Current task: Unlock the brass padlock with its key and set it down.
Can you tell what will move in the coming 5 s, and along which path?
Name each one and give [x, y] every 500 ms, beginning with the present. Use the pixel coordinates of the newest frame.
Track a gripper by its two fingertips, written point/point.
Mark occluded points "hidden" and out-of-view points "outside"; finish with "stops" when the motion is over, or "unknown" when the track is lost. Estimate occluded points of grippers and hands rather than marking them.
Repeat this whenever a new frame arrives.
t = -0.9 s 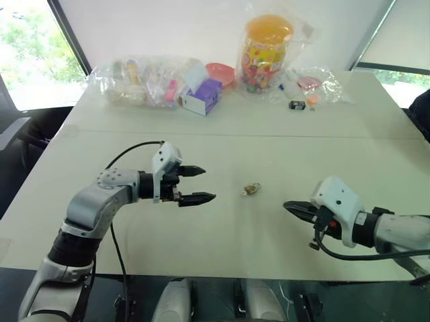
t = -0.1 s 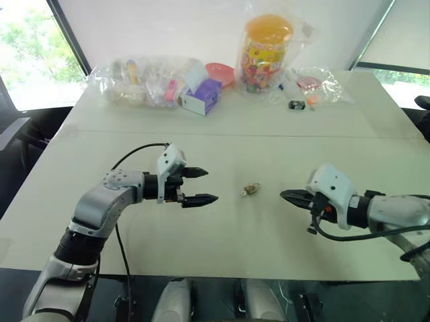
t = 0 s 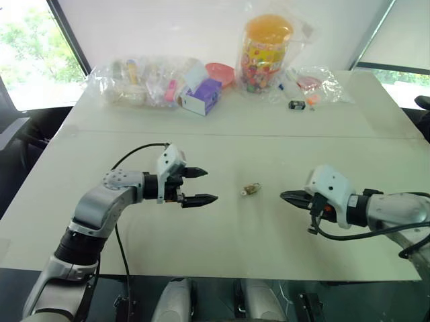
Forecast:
brass padlock: [252, 188] [250, 188] [248, 188] [246, 184] [243, 167] [241, 168] [240, 170] [241, 173] stops
small silver key: [244, 193] [242, 193] [240, 192] [236, 185] [233, 168] [229, 169] [228, 170] [229, 173] [230, 174] [230, 173] hidden
left gripper: [208, 173]/[218, 198] [212, 170]/[222, 196] [206, 171]/[216, 197] [204, 171]/[215, 197] [214, 167]/[225, 190] [223, 167]/[229, 179] [228, 168]/[231, 174] [231, 172]/[232, 175] [232, 171]/[234, 175] [233, 167]/[240, 177] [238, 169]/[243, 176]
right gripper: [281, 194]/[279, 196] [268, 178]/[266, 193] [249, 168]/[247, 195] [242, 178]/[243, 190] [239, 162]/[237, 170] [236, 162]/[236, 173] [235, 163]/[235, 176] [236, 167]/[236, 178] stops

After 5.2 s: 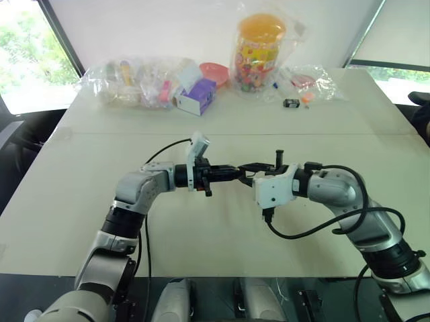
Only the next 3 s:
brass padlock: [243, 172] [241, 173] [238, 174] [239, 175] [240, 175] [246, 176] [256, 178]
left gripper: [241, 170]/[243, 174] [239, 171]/[242, 174] [235, 171]/[238, 174] [236, 171]/[240, 175] [237, 170]/[241, 174] [244, 172]/[248, 175] [255, 175]/[258, 178]
right gripper: [237, 167]/[238, 178] [240, 161]/[239, 181] [248, 152]/[244, 174] [244, 163]/[243, 165] [249, 178]/[248, 180] [266, 190]/[265, 193] [275, 186]/[273, 188]

